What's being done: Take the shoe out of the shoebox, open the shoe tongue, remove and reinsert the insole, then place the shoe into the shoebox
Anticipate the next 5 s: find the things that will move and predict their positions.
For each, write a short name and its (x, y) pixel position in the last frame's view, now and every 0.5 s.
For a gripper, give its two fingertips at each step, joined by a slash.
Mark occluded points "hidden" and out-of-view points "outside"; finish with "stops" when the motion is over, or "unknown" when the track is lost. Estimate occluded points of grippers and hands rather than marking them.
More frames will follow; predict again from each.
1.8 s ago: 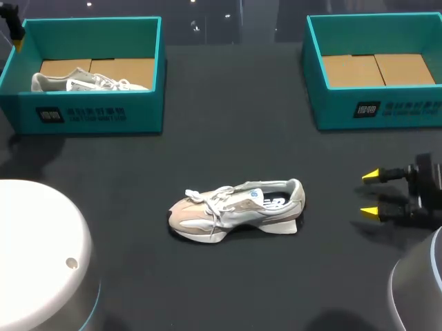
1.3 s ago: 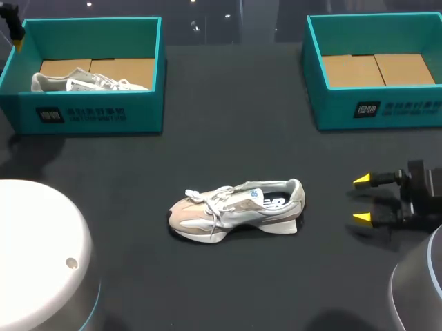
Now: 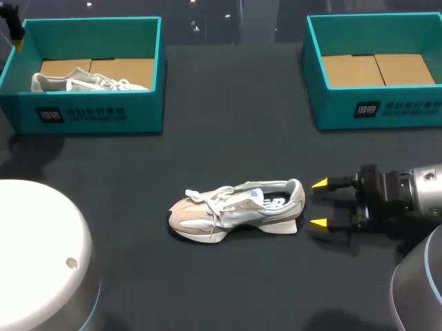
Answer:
robot's left gripper: (15, 49)/outside (15, 49)/outside (15, 49)/outside (15, 49)/outside (15, 49)/outside (15, 49)/outside (15, 49)/outside (15, 49)/outside (51, 60)/(8, 66) (61, 59)/(25, 73) (88, 72)/(67, 94)
robot's right gripper: (312, 225)/(313, 194) (299, 223)/(299, 192) (290, 225)/(289, 194) (283, 226)/(281, 195) (275, 227)/(273, 196) (271, 226)/(269, 198) stops

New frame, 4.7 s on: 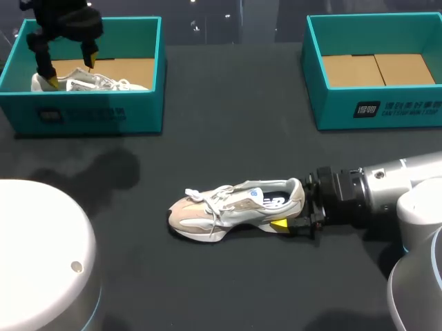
robot's left gripper: (86, 69)/(55, 87) (88, 71)/(67, 94) (90, 73)/(69, 96) (130, 121)/(128, 147) (143, 124)/(150, 157) (154, 148)/(176, 173) (166, 150)/(201, 170) (184, 167)/(225, 176) (200, 179)/(240, 181) (209, 177)/(248, 180) (230, 184)/(267, 188)

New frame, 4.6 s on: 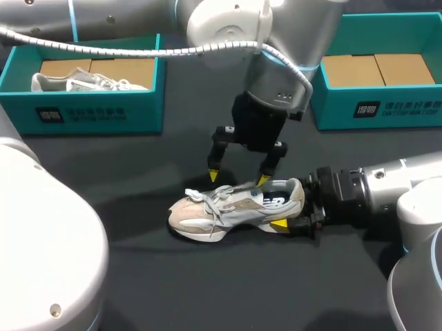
robot's left gripper: (214, 179)/(253, 183) (233, 185)/(270, 190) (237, 192)/(272, 198) (233, 199)/(258, 206) (240, 195)/(251, 198) (234, 192)/(236, 192) (205, 192)/(206, 192) (186, 203)/(188, 203) (171, 207)/(188, 205) (191, 179)/(213, 178) (223, 160)/(233, 162)

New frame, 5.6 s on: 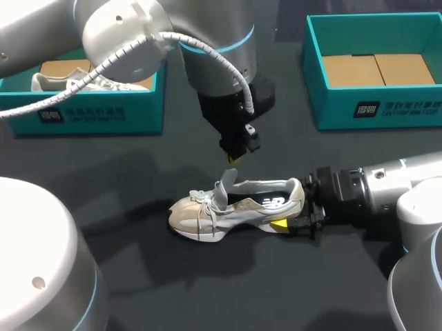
blue and black insole: (240, 208) (240, 208) (240, 208) (240, 208) (240, 208) (240, 208) (239, 207) (239, 206) (237, 202) (239, 198) (247, 194)
robot's left gripper: (235, 162)/(235, 162) (256, 173)/(256, 173) (262, 182)/(262, 183) (263, 197)/(263, 197) (260, 210)/(260, 210) (261, 210)/(260, 219) (262, 208)/(261, 216) (260, 207)/(260, 209) (250, 197)/(250, 198) (253, 186)/(253, 186) (269, 180)/(269, 180)

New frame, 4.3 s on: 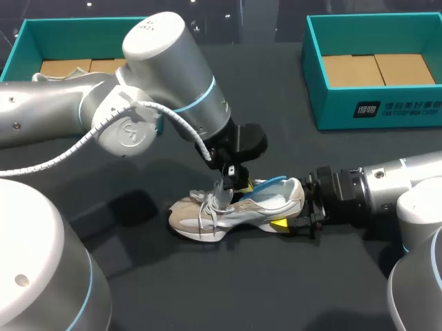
blue and black insole: (236, 199) (244, 194) (251, 194) (251, 194) (251, 194) (252, 193) (258, 185) (270, 171) (287, 153) (280, 149) (272, 131)
robot's left gripper: (248, 191)/(248, 191) (264, 180)/(264, 181) (273, 176)/(274, 188) (270, 176)/(274, 191) (271, 181)/(276, 198) (273, 185)/(277, 197) (284, 180)/(285, 182) (284, 169)/(284, 171) (311, 147)/(312, 149) (301, 141)/(302, 143) (298, 112)/(299, 113)

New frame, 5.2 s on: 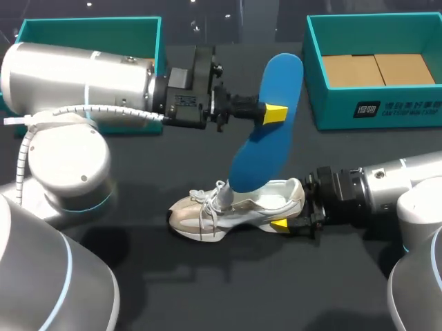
blue and black insole: (269, 126) (252, 129) (237, 140) (226, 149) stops
robot's left gripper: (286, 113)/(287, 114) (270, 113)/(270, 114) (250, 131)/(251, 132) (241, 134)/(242, 135) stops
robot's right gripper: (272, 225)/(270, 198) (272, 225)/(270, 198) (272, 225)/(270, 198) (272, 225)/(270, 197) (284, 227)/(280, 195) (312, 225)/(302, 195) (312, 212)/(304, 183) (303, 211)/(298, 180) (291, 207)/(287, 175) (274, 197)/(269, 165) (263, 198)/(260, 178)

